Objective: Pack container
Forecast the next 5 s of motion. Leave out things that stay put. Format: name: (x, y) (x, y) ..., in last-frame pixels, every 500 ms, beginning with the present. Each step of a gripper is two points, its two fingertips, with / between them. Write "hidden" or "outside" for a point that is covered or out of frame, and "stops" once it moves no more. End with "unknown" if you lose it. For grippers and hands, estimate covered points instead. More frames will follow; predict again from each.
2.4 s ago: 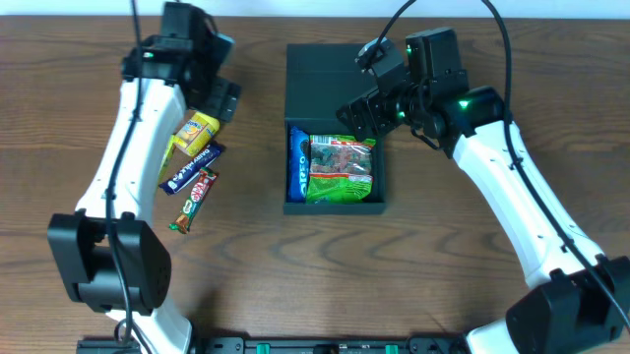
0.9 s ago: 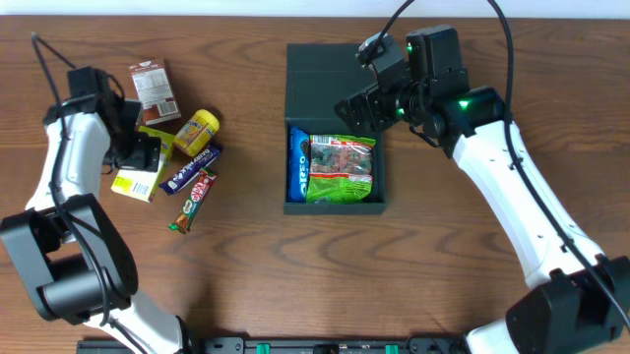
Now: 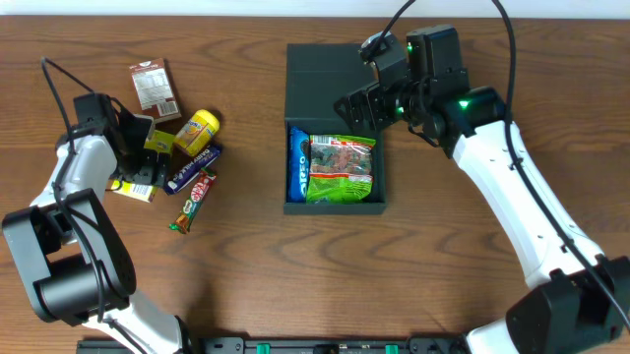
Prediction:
yellow-green snack box: (143, 164) (143, 164) (138, 164) (145, 130) (151, 96) (264, 100) (313, 141) (339, 151) (358, 152) (360, 162) (360, 162)
robot's left gripper: (123, 168)/(166, 175) (124, 168)/(166, 176) (123, 169)/(155, 174) (117, 168)/(149, 170) (113, 107)/(148, 110) (240, 103)/(275, 112) (310, 156)/(345, 158) (327, 157)/(360, 151) (344, 163)/(377, 160) (341, 165)/(387, 160) (346, 157)/(347, 157)
robot's right gripper: (335, 106)/(377, 85) (335, 105)/(377, 85) (335, 105)/(377, 85) (341, 102)/(384, 83) (375, 87)/(420, 77) (440, 83)/(485, 87) (464, 79)/(509, 87) stops

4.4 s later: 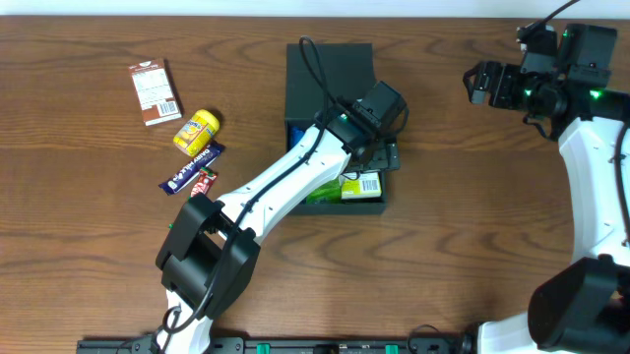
robot's left gripper: (342, 165)/(387, 161) (344, 155)/(344, 155) (346, 176)/(347, 176) (353, 186)/(354, 186) (349, 180)/(350, 180) (348, 181)/(349, 181) (349, 161)/(350, 161) (322, 156)/(323, 156) (332, 156)/(333, 156) (340, 158)/(341, 158) (307, 115)/(308, 115)

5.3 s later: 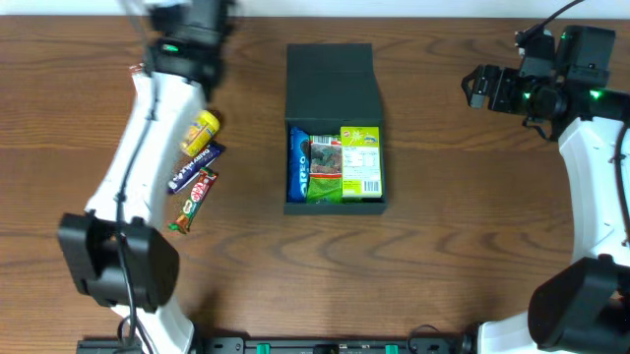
brown snack box: (155, 91) (155, 91) (155, 91) (154, 93) (149, 72) (206, 51) (285, 86) (349, 151) (362, 164) stops
robot's left gripper: (180, 68)/(182, 67) (131, 100)/(164, 74) (140, 107)/(171, 82) (140, 110)/(172, 86) (140, 94)/(163, 80) (181, 40)/(210, 30) (300, 104)/(327, 105) (344, 150)/(380, 156) (350, 155)/(358, 156) (295, 121)/(296, 121) (176, 117)/(188, 119)
robot's right gripper: (464, 82)/(509, 90) (463, 85)/(508, 94) (463, 87)/(507, 97) (463, 87)/(507, 97) (464, 86)/(507, 97) (492, 82)/(536, 97) (526, 84)/(571, 101) (535, 79)/(582, 95) (530, 85)/(576, 101) (523, 98)/(568, 115) (519, 97)/(563, 113)

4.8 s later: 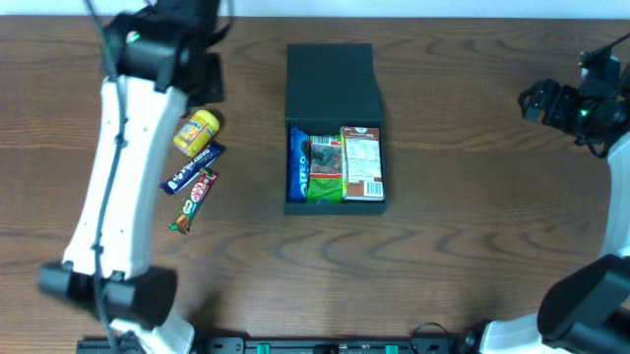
yellow Mentos bottle: (196, 132) (196, 132) (195, 131) (192, 131) (222, 74) (326, 129) (325, 164) (320, 160) stops
robot's left gripper: (188, 91)/(189, 91) (161, 121)/(205, 139) (171, 116)/(208, 138) (187, 125)/(205, 135) (215, 69)/(238, 75) (318, 121)/(342, 124) (318, 149)/(358, 149) (289, 135)/(328, 137) (175, 153)/(218, 163) (176, 141)/(213, 162) (195, 142)/(226, 162)

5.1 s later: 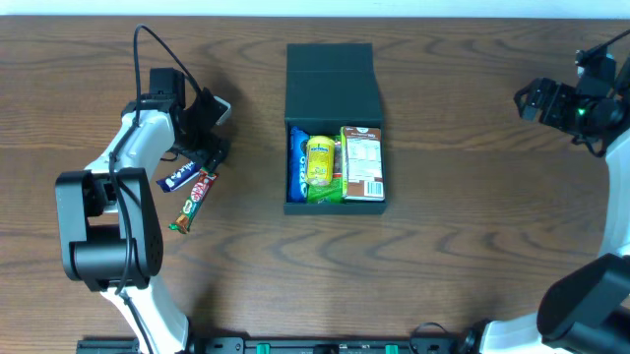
dark blue Dairy Milk bar: (191, 167) (191, 167) (191, 167) (193, 158) (230, 133) (285, 125) (292, 144) (300, 162) stops
robot's left gripper: (196, 140)/(225, 159) (197, 142)/(224, 159) (200, 149)/(221, 163) (205, 153)/(213, 158) (204, 93)/(213, 94) (321, 117)/(331, 118) (312, 131)/(322, 132) (299, 145)/(309, 146) (263, 144)/(308, 145) (191, 145)/(239, 156) (186, 180)/(229, 189)

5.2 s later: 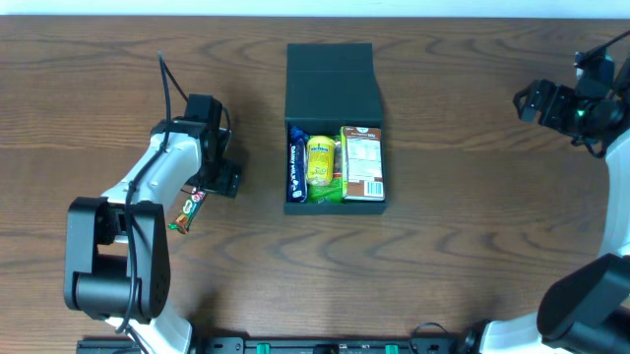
red and green KitKat bar: (193, 201) (193, 201) (193, 201) (196, 201) (213, 148) (289, 155) (305, 159) stops
robot's left gripper: (190, 181)/(230, 191) (192, 181)/(224, 189) (193, 183)/(214, 187) (200, 184)/(207, 185) (215, 125)/(221, 125) (300, 125)/(305, 125) (286, 139)/(326, 134) (278, 108)/(279, 108) (215, 89)/(215, 89) stops
robot's right gripper: (516, 98)/(559, 114) (515, 98)/(559, 115) (515, 99)/(558, 116) (514, 101)/(557, 118) (514, 101)/(557, 118) (514, 101)/(557, 118) (513, 103)/(556, 120) (496, 98)/(496, 98) (325, 119)/(325, 119) (308, 143)/(308, 143) (310, 154)/(310, 154)

